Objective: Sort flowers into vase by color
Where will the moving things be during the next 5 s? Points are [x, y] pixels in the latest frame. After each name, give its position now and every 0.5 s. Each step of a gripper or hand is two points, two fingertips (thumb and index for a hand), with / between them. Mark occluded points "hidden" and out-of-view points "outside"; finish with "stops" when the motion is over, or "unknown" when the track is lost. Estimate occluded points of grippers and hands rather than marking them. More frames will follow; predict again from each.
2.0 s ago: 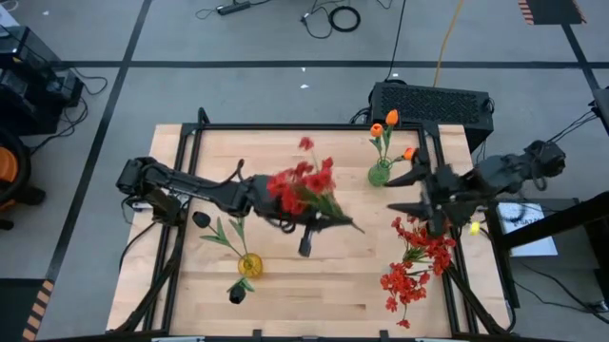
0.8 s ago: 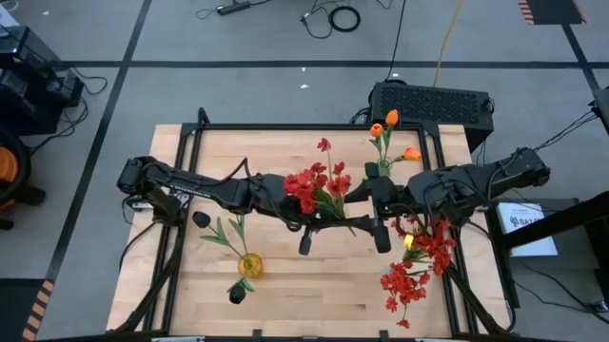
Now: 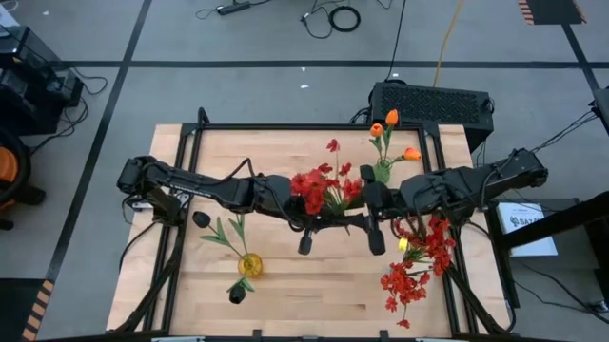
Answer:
red flower bouquet: [326, 189] [327, 191] [329, 192] [339, 187] [392, 177] [399, 185] [402, 186] [406, 186] [417, 184] [434, 179] [451, 175]
hand on the left: outside outside outside outside outside [32, 73]/[35, 77] [49, 66]/[53, 71] [66, 60]/[71, 64] outside outside outside
hand on the right: outside outside outside outside outside [80, 142]/[69, 148] [83, 125]/[73, 131] [86, 109]/[77, 114] [95, 105]/[88, 110] [108, 110]/[102, 116] [121, 115]/[117, 121]
robot's left gripper: [347, 224]/[347, 225] [347, 224]/[346, 225] [346, 225]/[346, 226] [345, 221]/[344, 227] [351, 211]/[350, 234] [354, 209]/[354, 233] [353, 223]/[353, 225] [343, 225]/[343, 226] [335, 224]/[335, 225] [335, 224]/[335, 228] [324, 209]/[325, 232]
robot's right gripper: [332, 218]/[331, 210] [338, 221]/[337, 214] [334, 224]/[333, 213] [334, 216]/[334, 216] [363, 206]/[363, 206] [357, 211]/[357, 211] [356, 210]/[356, 210] [355, 219]/[354, 208] [360, 216]/[358, 205] [359, 208]/[359, 207] [388, 202]/[388, 202]

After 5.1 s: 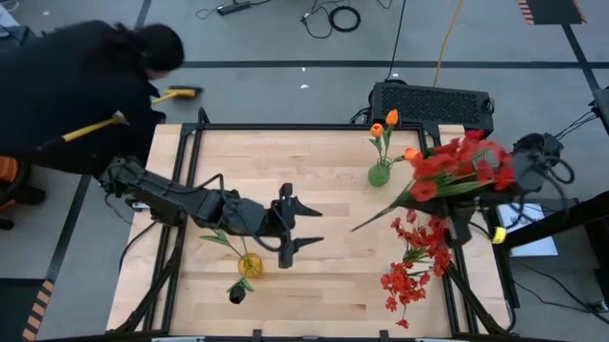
red flower bouquet: [454, 174] [438, 189] [422, 204] [400, 212] [380, 217] [375, 215] [372, 212] [369, 214] [364, 222] [361, 231] [360, 237]
hand on the right: [124, 116]/[120, 122] outside outside outside [112, 114]/[106, 120] [106, 101]/[100, 108] [96, 83]/[90, 90] [76, 73]/[70, 79] [51, 66]/[45, 71] [70, 71]/[61, 73] outside
robot's left gripper: [322, 214]/[323, 238] [338, 235]/[338, 259] [342, 226]/[344, 252] [348, 224]/[347, 250] [369, 226]/[368, 252] [369, 231]/[368, 249] [371, 228]/[371, 242] [370, 238]/[370, 239] [369, 245]/[368, 247] [367, 251]/[367, 253] [363, 260]/[363, 261]
robot's right gripper: [397, 201]/[397, 201] [411, 212]/[411, 212] [386, 231]/[386, 231] [370, 236]/[369, 236] [365, 241]/[365, 240] [364, 238]/[364, 237] [363, 234]/[363, 234] [363, 236]/[363, 229] [395, 209]/[397, 191] [401, 189]/[401, 189] [410, 194]/[410, 194]

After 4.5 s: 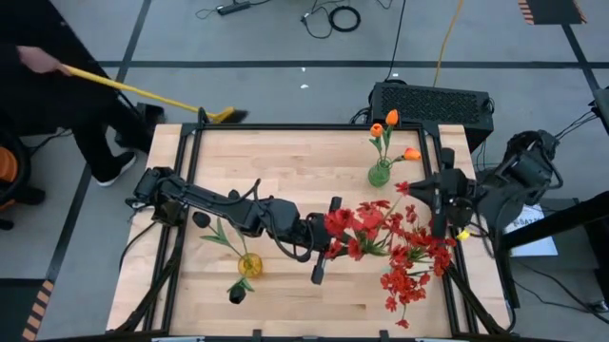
red flower bouquet: [361, 231] [360, 237] [352, 243] [345, 229] [345, 207] [343, 206] [346, 215] [349, 211] [358, 186] [373, 153] [375, 155]
robot's left gripper: [367, 251]/[367, 253] [363, 260]/[363, 261] [366, 260]/[366, 261] [377, 249]/[377, 251] [377, 230]/[376, 231] [376, 243]/[375, 244] [377, 245]/[376, 246] [375, 245]/[374, 246] [376, 223]/[376, 224] [389, 185]/[389, 186] [391, 194]/[391, 195]
robot's right gripper: [401, 189]/[401, 189] [410, 194]/[410, 194] [410, 196]/[410, 196] [411, 194]/[411, 194] [411, 194]/[411, 194] [411, 193]/[411, 193] [411, 189]/[411, 189] [411, 188]/[411, 188] [415, 183]/[415, 181] [407, 189]/[407, 171] [382, 192]/[386, 172]

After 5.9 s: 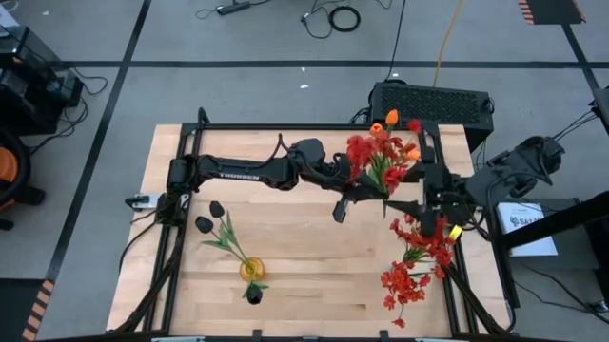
red flower bouquet: [379, 159] [415, 150] [450, 142] [486, 134] [477, 190] [468, 245] [456, 246] [449, 247] [449, 246] [445, 251] [436, 254]
yellow glass vase: [251, 269] [251, 269] [251, 269] [251, 269] [252, 270] [253, 271] [262, 279] [267, 284] stops
black tulips: [231, 250] [231, 250] [231, 250] [231, 250] [234, 253] [236, 256] [246, 266] [251, 272] stops
robot's left gripper: [388, 197]/[387, 198] [388, 196]/[387, 198] [388, 194]/[382, 209] [375, 228]/[371, 250] [370, 258]/[370, 281] [376, 272]/[377, 293] [376, 273]/[377, 294] [378, 264]/[378, 287] [364, 243]/[364, 269] [337, 213]/[336, 236] [328, 213]/[327, 230]
robot's right gripper: [383, 202]/[385, 181] [370, 196]/[372, 185] [390, 179]/[390, 178] [430, 172]/[430, 172] [417, 229]/[417, 229] [426, 256]/[426, 255] [414, 258]/[414, 257] [414, 259]/[414, 258] [418, 258]/[418, 257] [414, 262]/[414, 261] [421, 253]/[421, 252]

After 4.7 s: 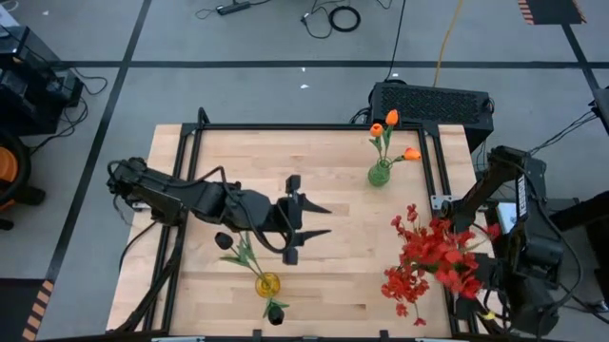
red flower bouquet: [442, 256] [431, 253] [420, 250] [413, 243] [409, 249] [404, 255] [400, 262] stops
robot's left gripper: [331, 213]/[330, 231] [326, 215]/[326, 231] [324, 220]/[323, 236] [321, 226]/[320, 243] [324, 236]/[323, 252] [335, 239]/[334, 256] [336, 239]/[335, 255] [337, 239]/[335, 255] [341, 231]/[340, 248] [346, 236]/[344, 253] [346, 236]/[344, 254]
robot's right gripper: [413, 262]/[413, 262] [414, 256]/[414, 255] [400, 257]/[400, 256] [394, 252]/[394, 252] [391, 261]/[391, 261] [390, 263]/[391, 261] [385, 265]/[385, 264] [383, 267]/[383, 266] [382, 269]/[384, 264] [383, 271]/[385, 263] [384, 273]/[388, 261]

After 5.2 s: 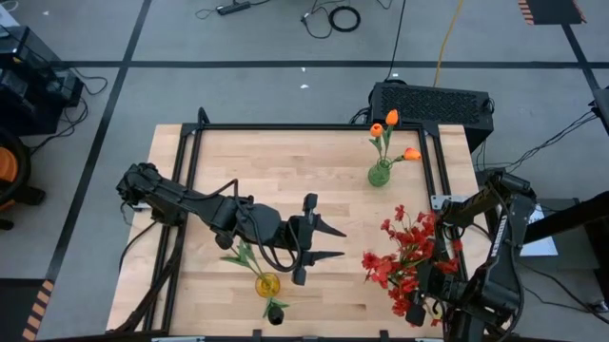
red flower bouquet: [401, 266] [397, 268] [396, 274] [399, 277] [402, 278] stops
robot's left gripper: [346, 236]/[343, 254] [346, 237]/[343, 254] [345, 236]/[343, 253] [342, 237]/[340, 253] [329, 232]/[327, 249] [292, 200]/[290, 219] [293, 208]/[291, 225] [297, 230]/[293, 247] [279, 222]/[276, 238] stops
robot's right gripper: [386, 276]/[390, 263] [393, 276]/[398, 261] [400, 280]/[403, 264] [412, 289]/[412, 271] [398, 273]/[399, 255] [422, 198]/[422, 197] [413, 192]/[413, 192] [407, 190]/[407, 190] [404, 197]/[404, 197] [404, 210]/[404, 210] [397, 220]/[397, 220]

